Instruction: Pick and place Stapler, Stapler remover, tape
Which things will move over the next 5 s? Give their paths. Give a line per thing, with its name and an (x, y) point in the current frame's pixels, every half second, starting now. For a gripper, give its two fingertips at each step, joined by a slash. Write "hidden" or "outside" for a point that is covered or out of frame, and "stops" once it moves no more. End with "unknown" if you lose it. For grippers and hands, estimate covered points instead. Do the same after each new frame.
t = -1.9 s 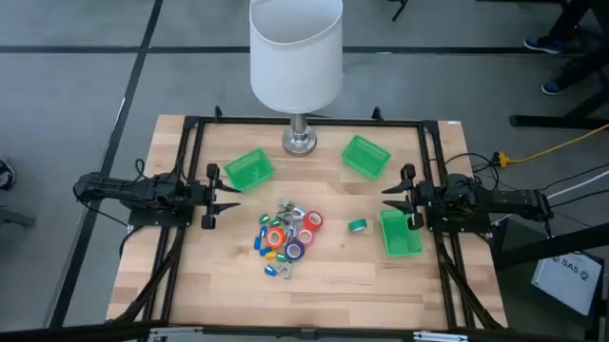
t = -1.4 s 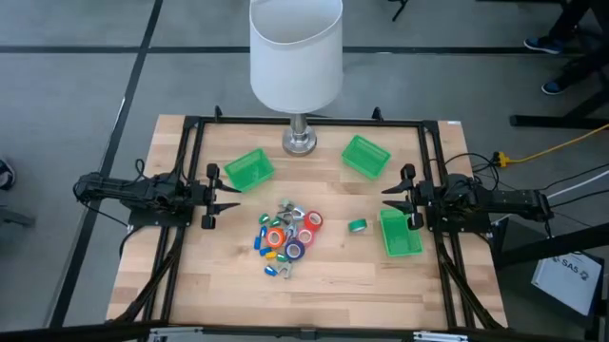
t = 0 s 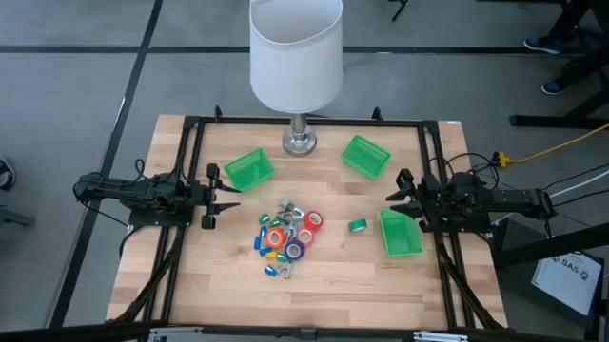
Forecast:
robot's right gripper: (390, 209)/(386, 201) (376, 225)/(373, 216) (366, 228)/(362, 212) (356, 228)/(353, 212) (354, 226)/(352, 215) (354, 219)/(354, 216) (355, 244)/(354, 229) (357, 250)/(357, 239) (358, 239)/(357, 237) (356, 198)/(356, 195) (360, 158)/(361, 156)

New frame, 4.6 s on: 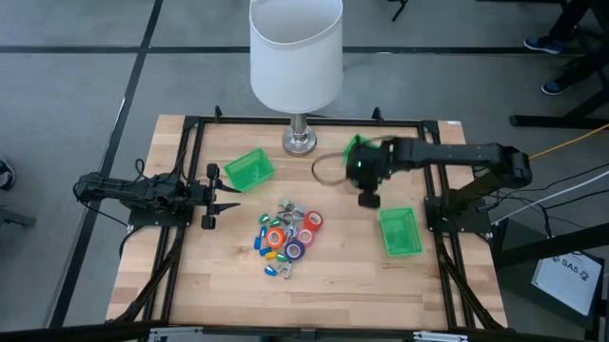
red tape roll: (313, 221) (313, 221) (313, 221) (313, 221) (313, 221) (313, 221) (313, 221) (313, 221) (314, 220) (329, 185) (338, 163)
robot's right gripper: (357, 185)/(357, 183) (359, 155)/(359, 153) (356, 161)/(357, 159) (359, 153)/(363, 143) (343, 168)/(348, 156) (323, 220)/(323, 206) (317, 228)/(315, 215) (319, 230)/(316, 218) (317, 226)/(316, 224) (325, 205)/(324, 202) (344, 156)/(345, 154)

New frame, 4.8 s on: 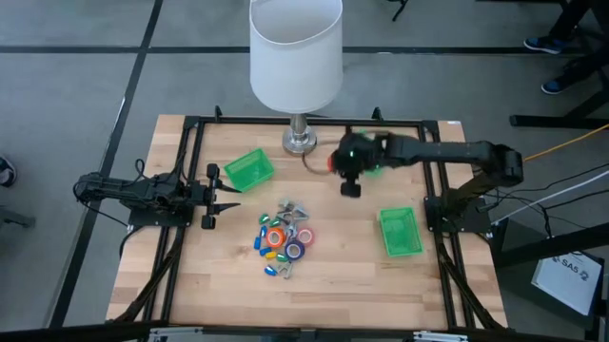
red tape roll: (338, 163) hidden hidden hidden hidden hidden (359, 148) hidden hidden hidden hidden
robot's right gripper: (335, 171)/(336, 169) (351, 147)/(352, 144) (351, 152)/(352, 149) (358, 153)/(360, 150) (361, 155)/(362, 153) (359, 156)/(361, 153) (356, 154)/(360, 149) (353, 149)/(359, 139) (337, 157)/(342, 147) (325, 208)/(323, 195) (311, 252)/(306, 238)

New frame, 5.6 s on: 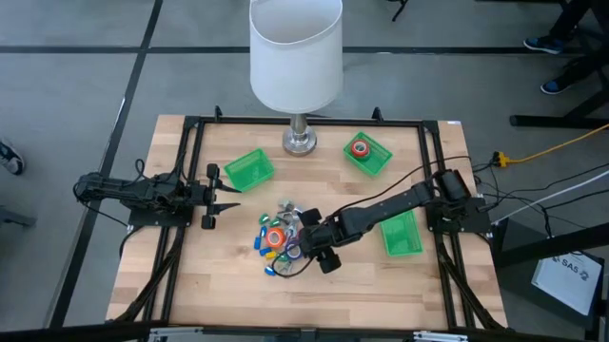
robot's right gripper: (312, 252)/(306, 239) (312, 248)/(307, 236) (311, 248)/(306, 235) (310, 250)/(306, 240) (313, 242)/(313, 239) (318, 227)/(317, 224) (344, 185)/(344, 182) (356, 153)/(357, 151) (369, 163)/(371, 161) stops

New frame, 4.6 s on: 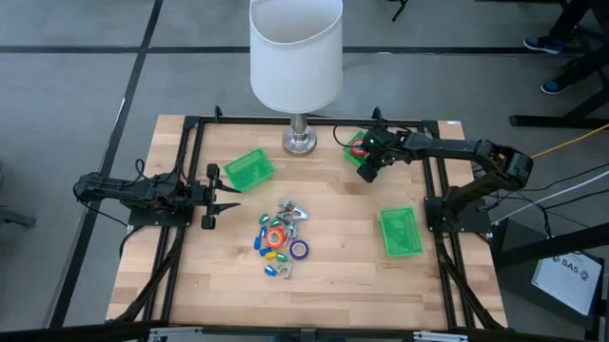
robot's right gripper: (367, 162)/(369, 160) (365, 164)/(371, 157) (347, 161)/(351, 152) (324, 190)/(322, 179) (315, 209)/(312, 198) (309, 244)/(304, 232) (308, 262)/(302, 251) (304, 262)/(298, 252) (304, 259)/(303, 256) (312, 240)/(311, 237) (329, 200)/(328, 197)

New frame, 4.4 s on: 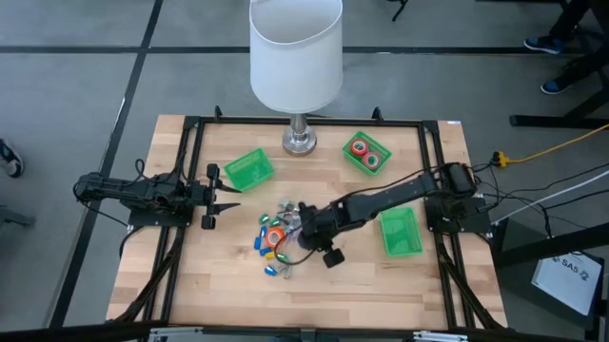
robot's right gripper: (309, 247)/(308, 244) (327, 207)/(326, 204) (342, 181)/(342, 178) (363, 167)/(363, 164) (369, 159)/(370, 156) (372, 156)/(375, 149) (365, 149)/(370, 139) (335, 156)/(337, 144) (307, 183)/(306, 170) (292, 206)/(287, 194) (287, 243)/(278, 233)

